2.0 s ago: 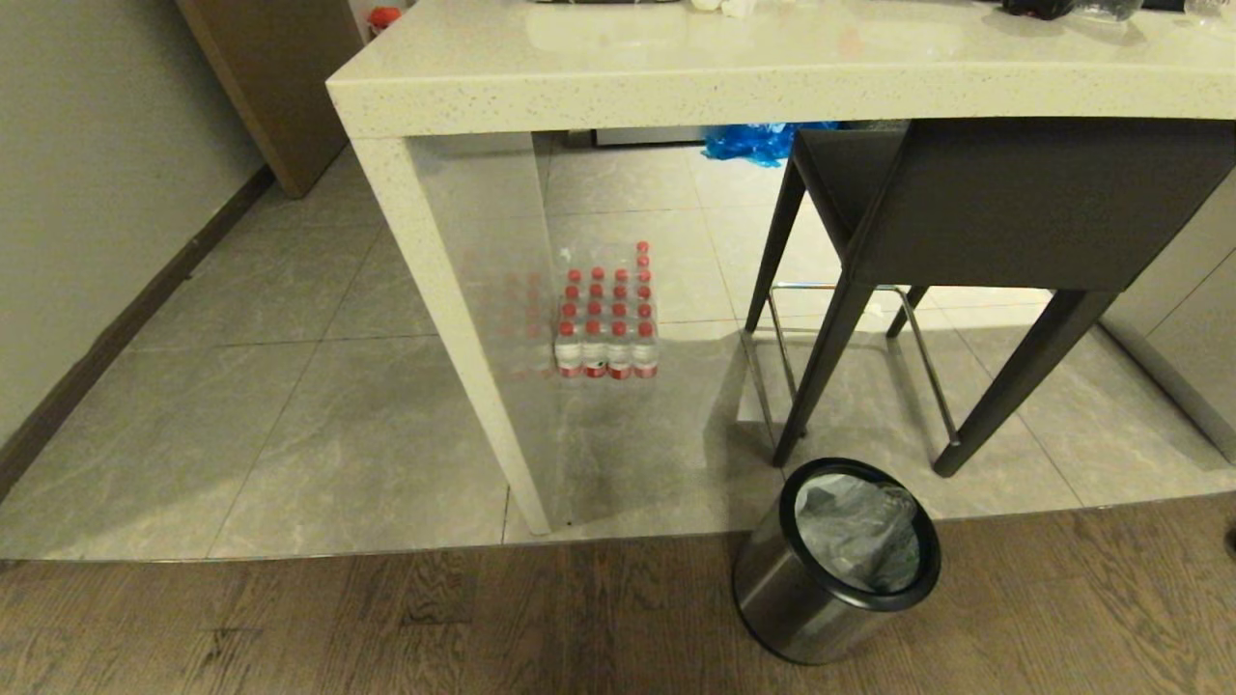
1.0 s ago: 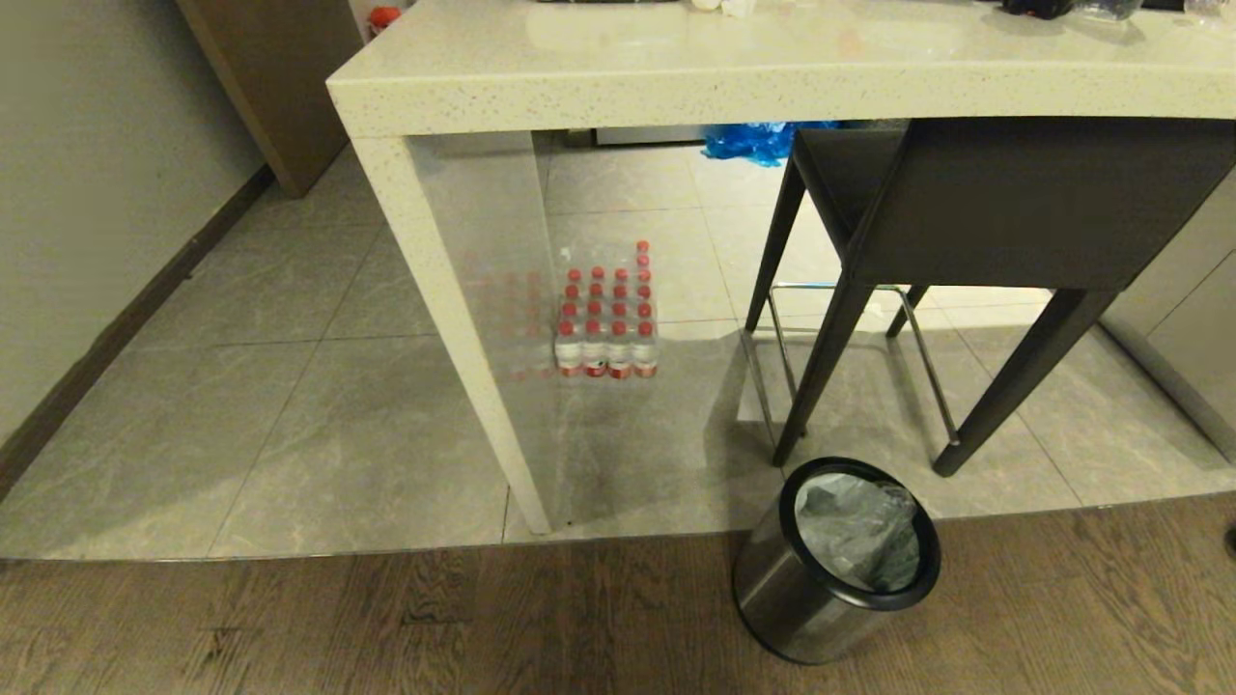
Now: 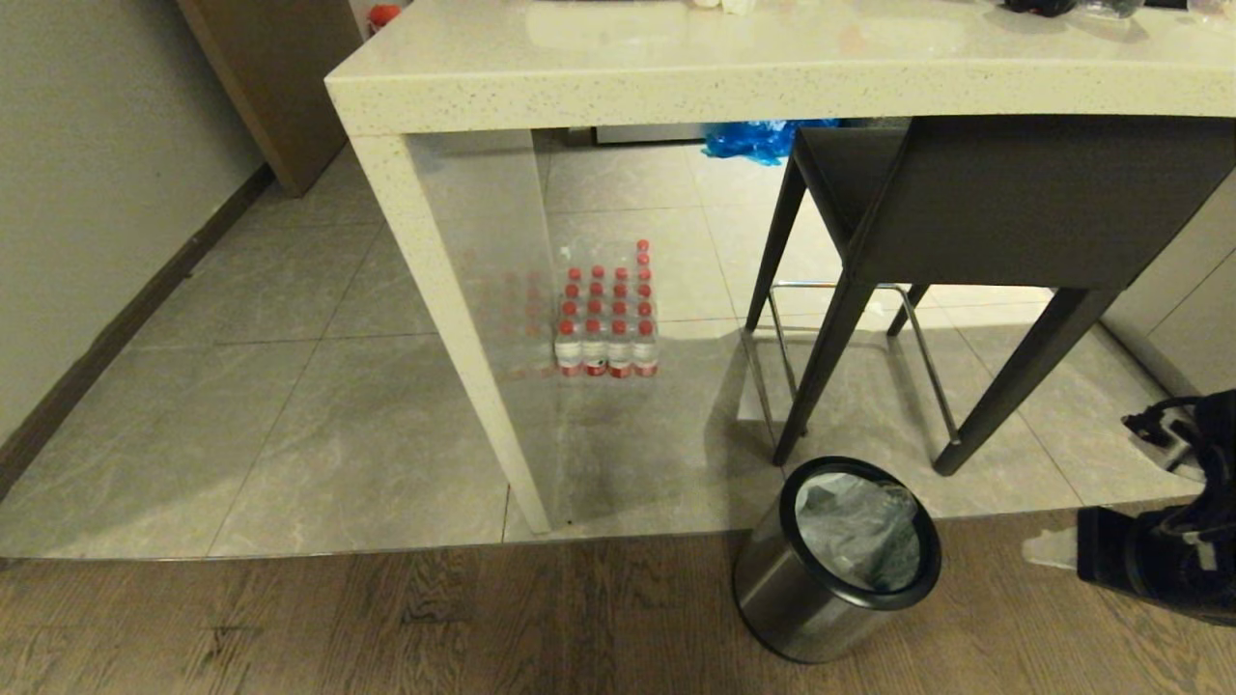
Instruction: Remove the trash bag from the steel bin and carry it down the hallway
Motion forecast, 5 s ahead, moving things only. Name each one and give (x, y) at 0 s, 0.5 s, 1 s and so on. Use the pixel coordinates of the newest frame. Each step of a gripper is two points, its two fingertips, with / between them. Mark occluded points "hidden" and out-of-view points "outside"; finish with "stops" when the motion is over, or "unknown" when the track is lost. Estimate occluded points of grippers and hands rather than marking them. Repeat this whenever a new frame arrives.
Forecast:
steel outer bin sleeve with black rim: (834, 562) (834, 562) (834, 562) (834, 562) (834, 562) (835, 563) (850, 583) (869, 578) (896, 568) (953, 540) (1053, 498)
white trash bag with green print: (854, 539) (854, 539) (854, 539) (854, 539) (854, 539) (855, 540) (869, 562) (876, 553) (896, 544) (929, 557) (929, 573)
robot's right gripper: (1020, 555)/(1082, 574) (939, 536)/(1018, 558) (928, 561)/(1014, 581) (921, 569)/(1010, 586) (913, 573)/(1004, 586) (920, 582)/(992, 589) (950, 586)/(966, 588) (962, 560)/(979, 563) (982, 529)/(1001, 532) (1060, 496)/(1083, 499) (1208, 442)/outside

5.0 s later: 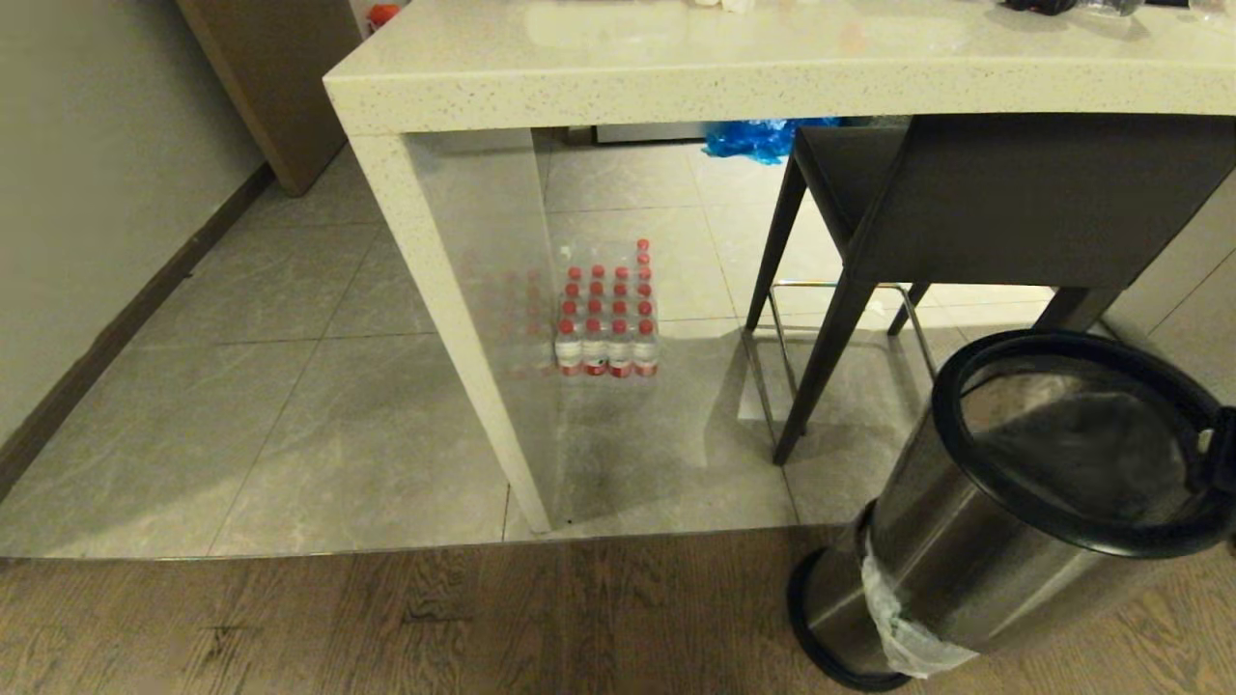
steel outer bin sleeve with black rim: (1053, 498) (1127, 502) (1176, 514) (1161, 516) (1123, 543) (1109, 549) (1119, 564) (1126, 580) (1132, 596) stops
robot's right gripper: (1208, 442)/outside outside outside outside (1231, 502)/outside (1191, 528)/(1208, 535) (1180, 533)/(1234, 555) (1212, 535)/outside (1126, 530)/(1128, 531) (1032, 555)/(1034, 556) (993, 566)/(995, 567)

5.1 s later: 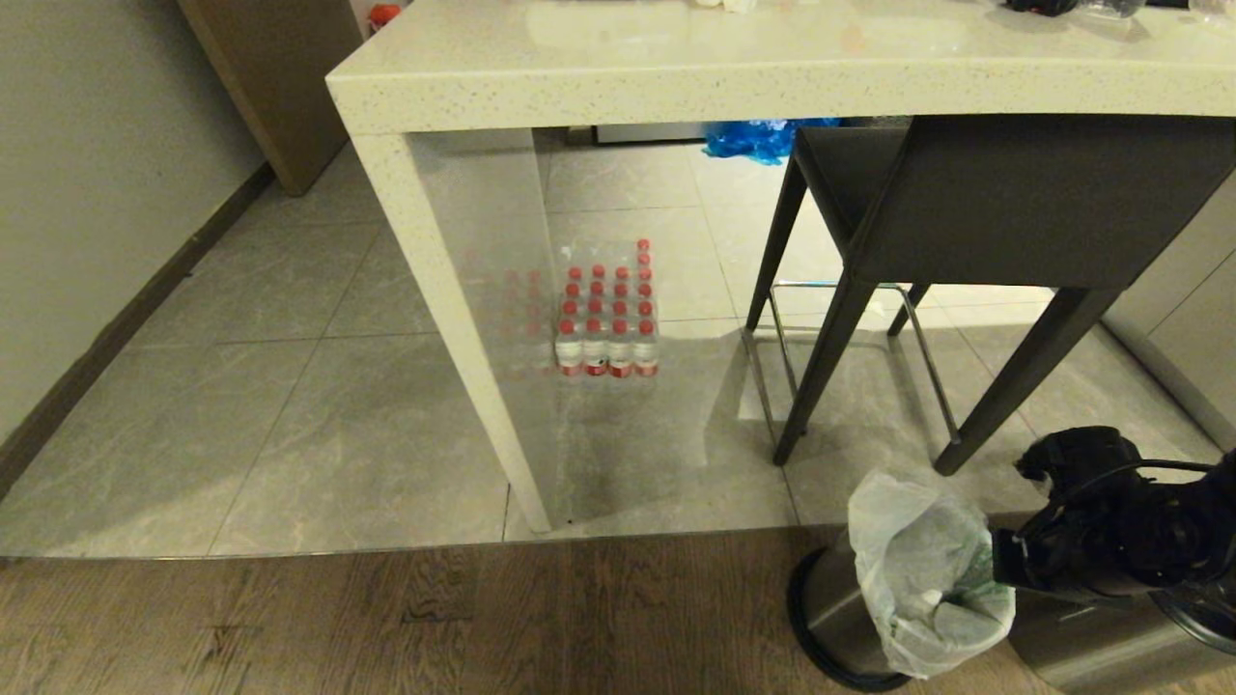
robot's right gripper: (1019, 581)/(1021, 581) (1005, 589)/(1046, 602) (993, 589)/(1070, 616) (1012, 627)/(1109, 652) (998, 577)/(1095, 603) (1003, 537)/(1094, 580) (939, 489)/(1019, 523) (887, 458)/(959, 484) (856, 465)/(923, 491) (861, 471)/(932, 495) (860, 475)/(932, 498)

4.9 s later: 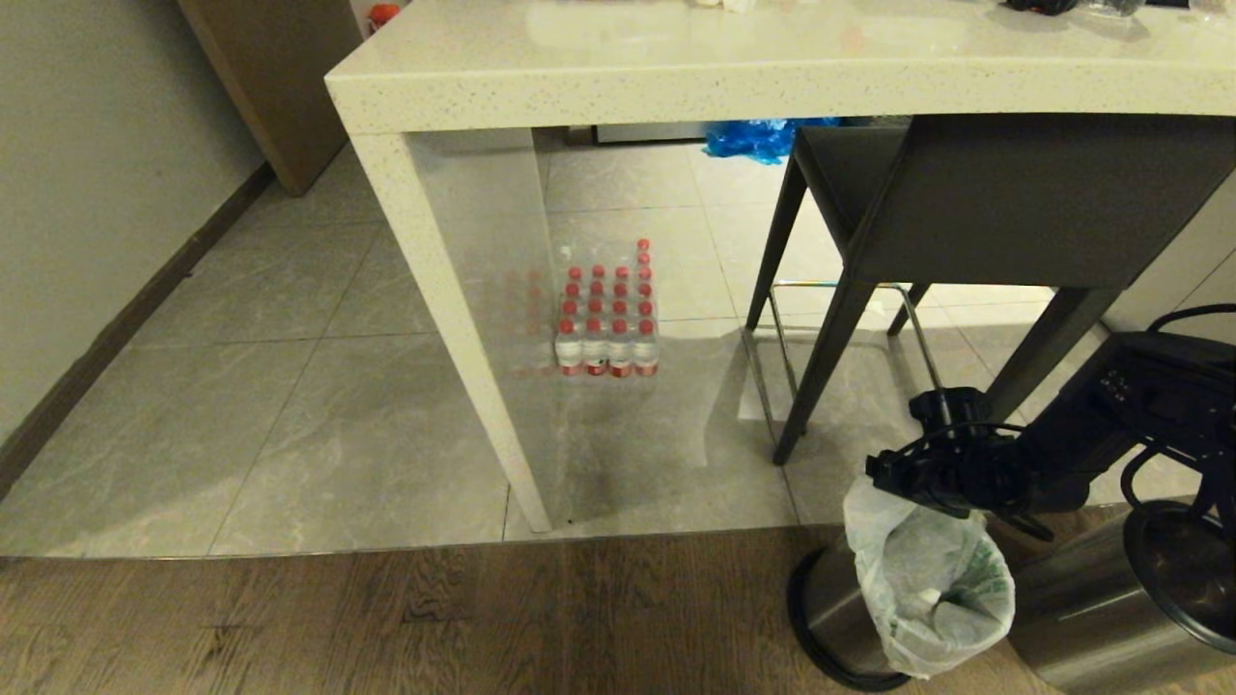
white trash bag with green print: (929, 573) (928, 575) (928, 577) (928, 579) (933, 580) (936, 587) (931, 589) (934, 585) (951, 573) (967, 541) (1012, 559)
robot's right gripper: (862, 474)/(933, 498) (851, 478)/(923, 499) (852, 480)/(910, 498) (881, 491)/(883, 492) (914, 510)/(915, 511) (1002, 592)/(1005, 592) (966, 592)/(969, 592) (957, 580)/(959, 581) (983, 478)/(986, 478) (1039, 432)/(1041, 433) (1108, 410)/(1111, 410)

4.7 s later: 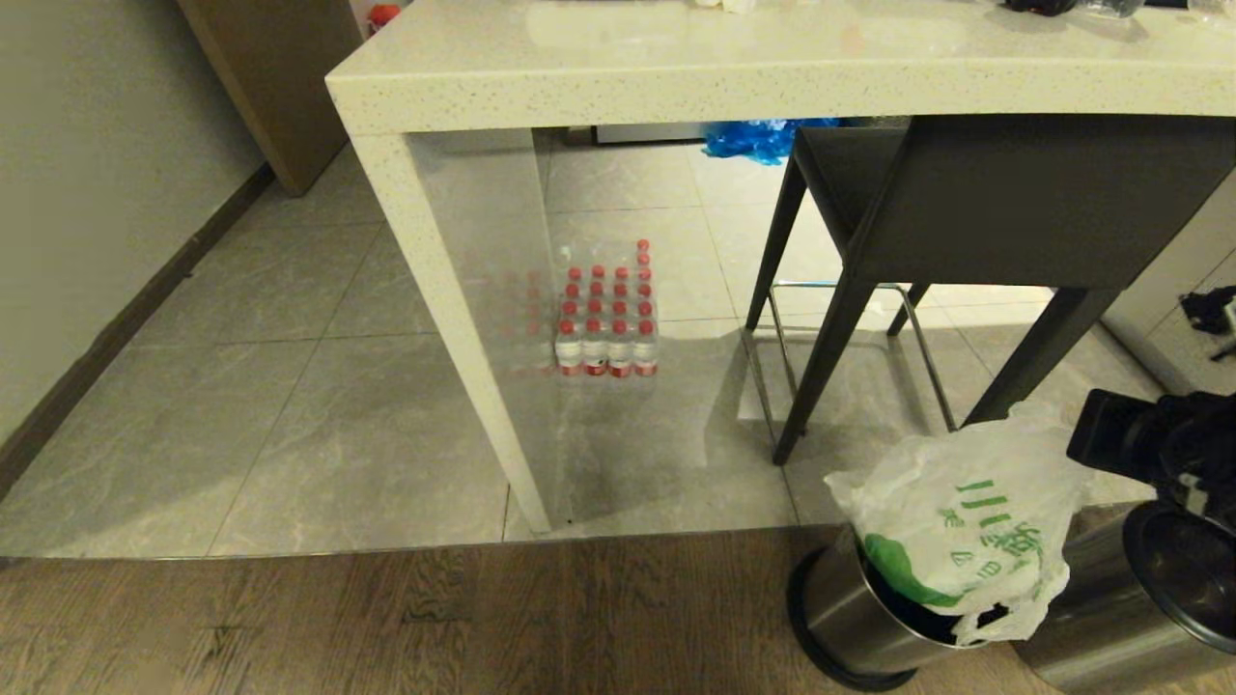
steel outer bin sleeve with black rim: (1134, 600) (1134, 600) (1134, 600) (1134, 600) (1134, 600) (1134, 600) (1128, 606) (1119, 622) (1112, 643) (1109, 659) (1116, 661)
steel inner bin with black base: (898, 593) (898, 593) (898, 593) (898, 593) (898, 593) (898, 593) (897, 602) (891, 620) (886, 643) (885, 661) (892, 663)
white trash bag with green print: (966, 523) (1053, 590) (1177, 669) (1068, 662) (1072, 683) (1063, 674) (1115, 677) (1085, 679) (1081, 683) (1096, 687) (1101, 687)
robot's right gripper: (1063, 413)/(1066, 414) (1172, 498)/(1175, 499) outside outside outside stops

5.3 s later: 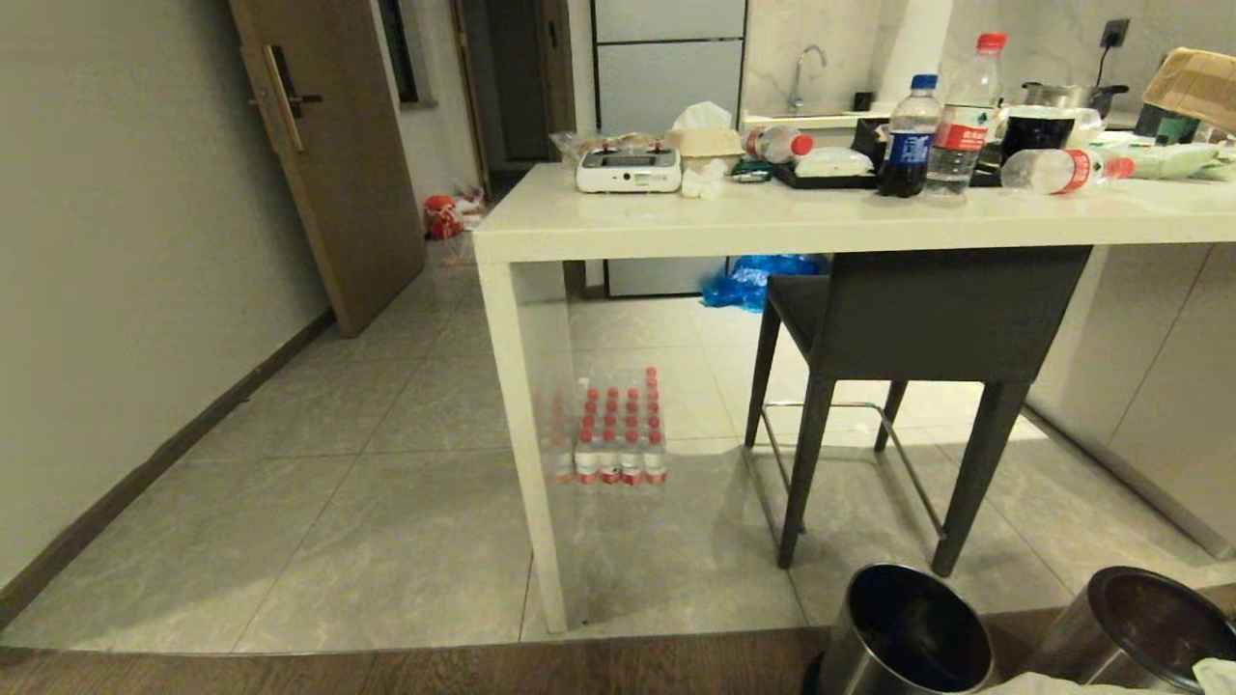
steel outer bin sleeve with black rim: (1122, 662) (1171, 659) (1210, 653) (1230, 645) hidden hidden hidden hidden hidden hidden hidden
steel inner bin with black base: (898, 664) (958, 662) (1018, 660) (1074, 658) (1122, 654) (1170, 651) (1213, 647) (1215, 650) hidden hidden hidden
white trash bag with green print: (1105, 687) (1104, 689) (1101, 689) (1101, 689) (1103, 689) (1104, 689) (1105, 689) (1155, 689) (1120, 691) (1183, 691) (1120, 693)

